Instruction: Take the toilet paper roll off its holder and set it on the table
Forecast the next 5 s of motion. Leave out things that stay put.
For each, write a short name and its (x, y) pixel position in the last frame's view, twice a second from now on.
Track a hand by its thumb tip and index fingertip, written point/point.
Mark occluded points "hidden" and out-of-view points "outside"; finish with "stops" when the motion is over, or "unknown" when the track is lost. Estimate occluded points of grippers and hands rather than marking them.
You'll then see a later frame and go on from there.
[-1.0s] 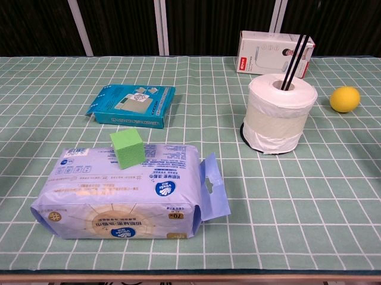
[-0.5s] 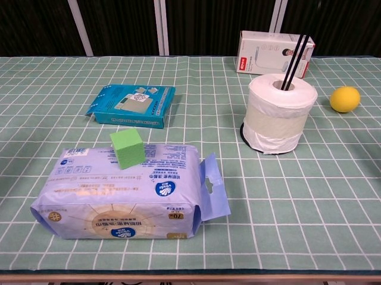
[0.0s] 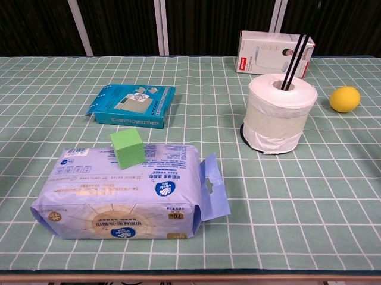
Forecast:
white toilet paper roll: (278, 113) (278, 113) (278, 113) (278, 113) (278, 113) (269, 112) (265, 108) (270, 80) hidden hidden hidden
black wire roll holder: (280, 102) (280, 102) (280, 102) (280, 102) (280, 102) (272, 101) (266, 97) (266, 96) (271, 93) (276, 91) (276, 91)
black five-fingered robot hand: outside outside (326, 117)/(342, 74) (307, 123)/(325, 81) (279, 129)/(297, 90) (262, 126)/(278, 90) (256, 119)/(271, 86) (263, 91)/(277, 57) outside outside outside

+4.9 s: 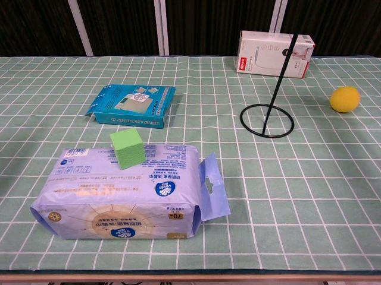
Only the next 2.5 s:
white toilet paper roll: hidden (380, 108) (333, 137) (312, 154) (313, 158) (314, 159)
black five-fingered robot hand: outside outside (335, 155)/(348, 110) (314, 174)/(330, 124) outside outside

